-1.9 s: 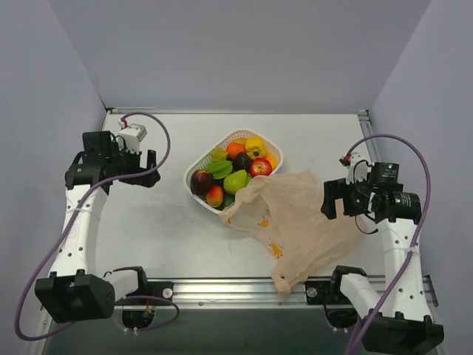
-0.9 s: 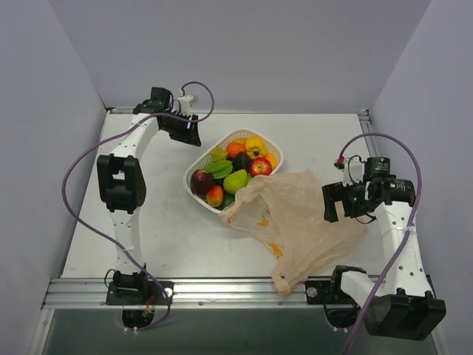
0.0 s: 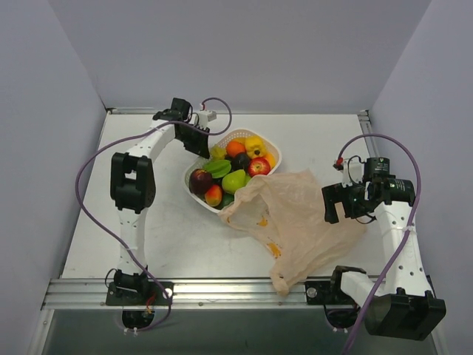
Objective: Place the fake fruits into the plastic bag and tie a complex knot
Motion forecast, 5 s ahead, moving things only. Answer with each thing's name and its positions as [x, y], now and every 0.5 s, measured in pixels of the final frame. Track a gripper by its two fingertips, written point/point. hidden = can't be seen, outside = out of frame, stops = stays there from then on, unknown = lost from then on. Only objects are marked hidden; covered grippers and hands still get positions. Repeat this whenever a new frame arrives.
white plastic fruit basket: [231, 171] [195, 179] [189, 184] [184, 184] stops
translucent peach plastic bag: [295, 223] [294, 225] [294, 225] [293, 223] [289, 210] [288, 209] [291, 209] [291, 209] [290, 206] stops
dark red apple: [200, 181] [172, 199] [169, 206] [165, 207] stops
green pear: [234, 181] [204, 187] [200, 191] [196, 192] stops
green starfruit: [217, 169] [181, 180] [177, 186] [173, 186] stops
red-yellow mango: [213, 195] [189, 207] [188, 212] [184, 213] stops
dark avocado: [240, 162] [201, 166] [196, 170] [191, 171] stops
orange: [236, 149] [191, 156] [185, 161] [178, 161] stops
robot's left gripper: [207, 157]/[208, 158] [168, 173]/[170, 173] [159, 181]/[161, 181] [153, 182]/[155, 182] [145, 177]/[159, 175] [148, 143]/[163, 147] [150, 147]/[165, 151] [149, 152]/[165, 156] [149, 153]/[165, 157] [149, 166]/[166, 176] [140, 197]/[158, 209]
robot's right gripper: [326, 219]/[353, 211] [304, 209]/[324, 199] [272, 229]/[284, 210] [272, 225]/[280, 214] [270, 197]/[272, 196] [266, 194]/[267, 193] [254, 210]/[276, 191] [260, 209]/[280, 190] [277, 201]/[282, 195] [277, 186]/[279, 185] [271, 191]/[272, 190]

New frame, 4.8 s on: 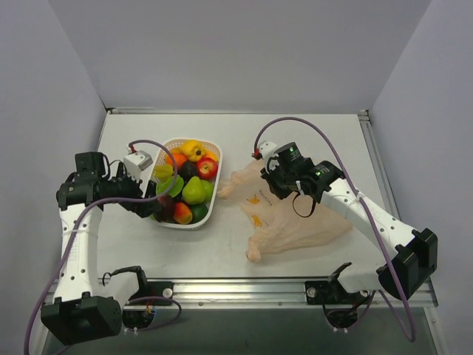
translucent peach plastic bag: [287, 205] [286, 204] [286, 203] [288, 197] [287, 193] [280, 188] [250, 178] [245, 176] [253, 179] [262, 182] [269, 186]
dark red apple: [163, 208] [163, 208] [164, 208] [168, 199] [181, 176] [201, 151] [192, 139] [195, 146] hidden hidden hidden
robot's left gripper: [143, 193]/[161, 206] [143, 203]/[161, 209] [154, 206]/[167, 209] [154, 197]/[167, 201] [175, 175]/[186, 182] [195, 152]/[206, 159] [176, 136]/[187, 139] [176, 130]/[186, 134] [181, 150]/[195, 157] [171, 187]/[185, 202] [190, 187]/[201, 206]
robot's right gripper: [272, 190]/[274, 189] [270, 190]/[272, 188] [273, 186]/[274, 185] [278, 181]/[280, 180] [272, 168]/[274, 168] [284, 164]/[285, 164] [261, 143]/[262, 144] [247, 153]/[248, 154] [249, 162]/[249, 163] [261, 167]/[261, 168] [264, 174]/[265, 175]

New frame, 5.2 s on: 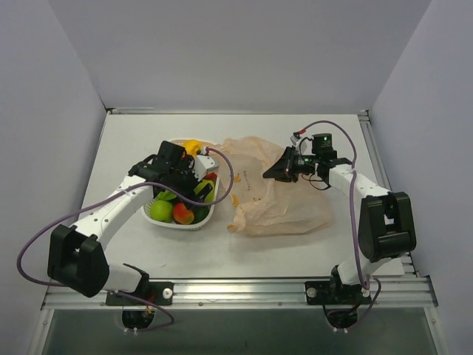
green pear: [195, 192] [197, 190] [202, 185] [234, 177] [255, 186] hidden hidden hidden hidden hidden hidden
green starfruit: [170, 190] [171, 190] [171, 190] [171, 189] [171, 189] [171, 189] [171, 189] [175, 184] [180, 180] [211, 172] [244, 171]
robot's left gripper: [191, 184]/[203, 203] [195, 187]/[208, 204] [199, 185]/[211, 200] [229, 178]/[240, 189] [254, 175]/[267, 188] [198, 164]/[207, 189] [162, 185]/[177, 204] [162, 181]/[179, 196] [170, 184]/[180, 193] [204, 168]/[212, 181] [249, 171]/[260, 185]

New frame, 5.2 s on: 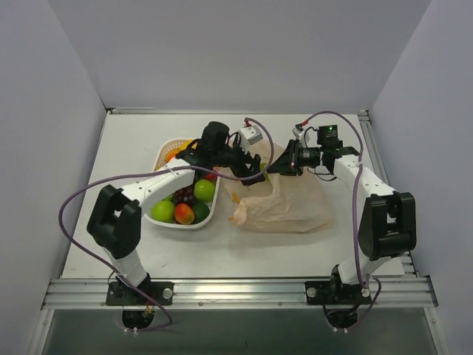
red-yellow mango: [184, 214] [184, 214] [184, 214] [185, 213] [193, 204] [222, 188] [257, 183] [268, 183] stops
robot's left gripper: [253, 161]/[264, 178] [178, 176]/[184, 201] [182, 208]/[180, 233] [191, 205]/[187, 228] [193, 200]/[191, 217] [232, 181]/[229, 198] [265, 163]/[262, 187] [222, 150]/[226, 179] [175, 163]/[190, 180] [188, 164]/[200, 180] [190, 173]/[199, 186]

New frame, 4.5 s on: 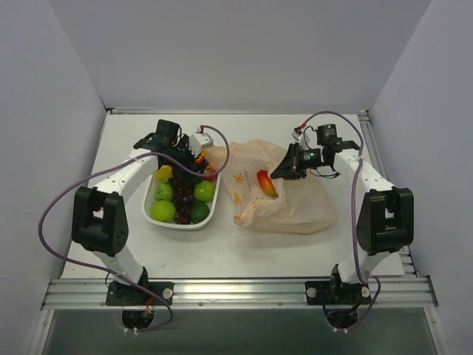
dark avocado: [190, 172] [191, 170] [202, 170] [234, 186] hidden hidden hidden hidden hidden hidden hidden
orange: hidden hidden hidden [176, 160] [176, 160] [176, 160] [176, 161] [177, 162] [177, 162] [178, 161] [219, 167]
robot's left gripper: [190, 165]/[201, 181] [190, 173]/[198, 185] [202, 162]/[208, 174] [258, 163]/[265, 181] [214, 139]/[226, 159] [182, 157]/[195, 172] [183, 135]/[200, 148] [170, 143]/[187, 155] [170, 158]/[187, 168] [172, 162]/[187, 170] [195, 152]/[209, 166]

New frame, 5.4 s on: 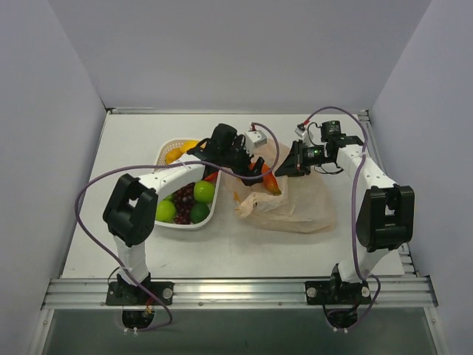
white plastic fruit basket: [182, 184] [182, 184] [181, 184] [174, 183] [162, 181] stops
orange: [256, 172] [257, 182] [256, 185] [256, 186] [256, 186] hidden [255, 185] [255, 186] [254, 186] hidden [254, 192]
robot's left gripper: [251, 164]/[262, 180] [229, 157]/[241, 174] [221, 189]/[223, 205] [212, 179]/[217, 195] [203, 169]/[211, 185] [181, 153]/[192, 161] [173, 150]/[186, 157] [193, 141]/[206, 151] [211, 142]/[221, 154] [212, 147]/[221, 161] [215, 152]/[219, 173]
robot's right gripper: [276, 174]/[277, 175] [277, 175]/[278, 175] [277, 170]/[278, 171] [274, 169]/[275, 170] [263, 168]/[278, 166] [244, 215]/[250, 183] [239, 229]/[235, 197] [231, 216]/[230, 214] [257, 199]/[257, 197] [263, 201]/[263, 198] [264, 203]/[265, 201]

